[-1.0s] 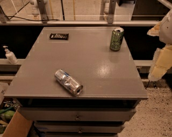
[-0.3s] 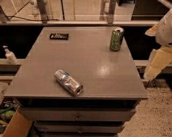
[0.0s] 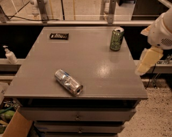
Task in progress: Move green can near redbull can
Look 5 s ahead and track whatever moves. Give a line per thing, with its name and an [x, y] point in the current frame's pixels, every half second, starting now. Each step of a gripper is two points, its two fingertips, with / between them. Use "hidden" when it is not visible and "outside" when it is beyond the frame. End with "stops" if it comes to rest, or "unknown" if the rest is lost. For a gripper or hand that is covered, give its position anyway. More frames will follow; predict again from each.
robot gripper with yellow fingers: [138, 73]/[142, 33] [129, 64]/[137, 31] [123, 56]/[135, 29] [122, 54]/[134, 30] [120, 51]/[133, 31] [118, 49]/[130, 31] [115, 46]/[125, 32] [111, 43]/[118, 33] [112, 41]/[116, 35] [113, 42]/[117, 35] [113, 43]/[116, 36]

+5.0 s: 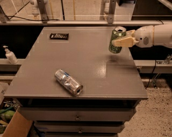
green can: [117, 40] [114, 43] [105, 51] [94, 62] [87, 71] [86, 72] [86, 73] [86, 74] stops
robot gripper with yellow fingers: [113, 43]/[116, 36] [110, 46]/[113, 38] [101, 54]/[104, 46] [90, 66]/[93, 56] [83, 76]/[85, 65] [83, 77]/[84, 66] [82, 78]/[83, 67] [83, 81]/[84, 67] [85, 87]/[87, 65] [95, 88]/[94, 59] [107, 81]/[106, 53]

